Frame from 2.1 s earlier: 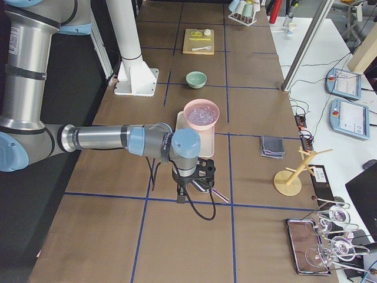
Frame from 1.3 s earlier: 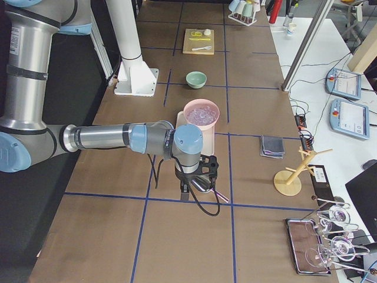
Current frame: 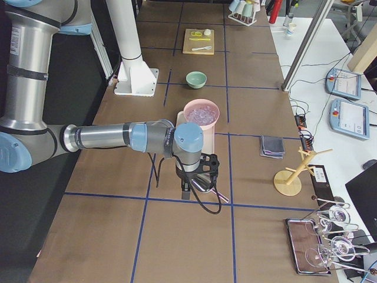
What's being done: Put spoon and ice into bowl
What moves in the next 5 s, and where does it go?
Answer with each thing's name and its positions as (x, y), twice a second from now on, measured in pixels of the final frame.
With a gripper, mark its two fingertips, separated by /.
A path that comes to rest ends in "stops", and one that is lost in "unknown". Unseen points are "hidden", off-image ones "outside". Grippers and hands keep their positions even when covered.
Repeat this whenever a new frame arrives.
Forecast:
robot's left gripper: (213, 3)/(210, 6) (208, 16)/(209, 21) (202, 31)/(203, 37) (200, 39)/(201, 46) (199, 42)/(200, 49) (200, 45)/(201, 51) (200, 46)/(201, 51) (200, 46)/(200, 51) (200, 48)/(200, 50) stops

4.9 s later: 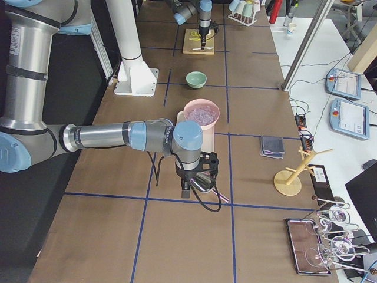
white plastic spoon: (203, 48) (202, 54) (201, 60) (198, 66) (195, 73) (192, 78) (192, 77) (191, 77) (191, 77) hidden hidden
robot's left gripper: (201, 49)/(201, 50) (201, 55)/(201, 56) (198, 62)/(197, 63) (191, 69)/(189, 70) (191, 75)/(189, 76) (196, 71)/(189, 77) (206, 56)/(200, 63) (222, 29)/(215, 35) (221, 2)/(219, 8) outside outside
robot's right gripper: (186, 173)/(186, 194) (186, 173)/(186, 194) (186, 174)/(186, 194) (186, 173)/(186, 194) (186, 173)/(186, 194) (186, 173)/(186, 194) (188, 168)/(188, 189) (190, 160)/(192, 181) (194, 154)/(197, 173) (202, 140)/(205, 158) (210, 117)/(213, 133)

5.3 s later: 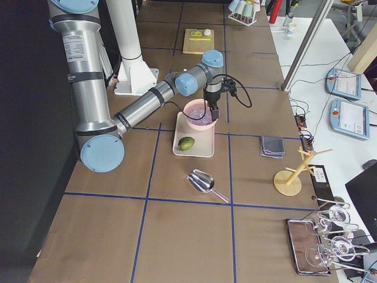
clear ice cube: (202, 117) (202, 117) (202, 117) (202, 117) (202, 115) (203, 108) (203, 100) (199, 82) (198, 78) stops
robot's right gripper: (209, 105)/(213, 118) (202, 105)/(207, 116) (199, 107)/(203, 118) (199, 110)/(202, 119) (200, 115)/(201, 118) (202, 113)/(203, 116) (203, 95)/(203, 99) (200, 77)/(199, 80) (199, 75)/(197, 78) (198, 79)/(196, 81) (198, 78)/(196, 81)

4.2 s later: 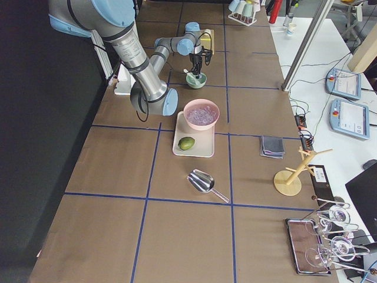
robot's right gripper: (198, 77)/(197, 79) (197, 79)/(196, 81) (199, 76)/(196, 80) (208, 70)/(204, 79) (221, 74)/(221, 84) (230, 92)/(233, 104) (218, 123)/(224, 137) (195, 155)/(201, 173) (176, 172)/(179, 192) stops

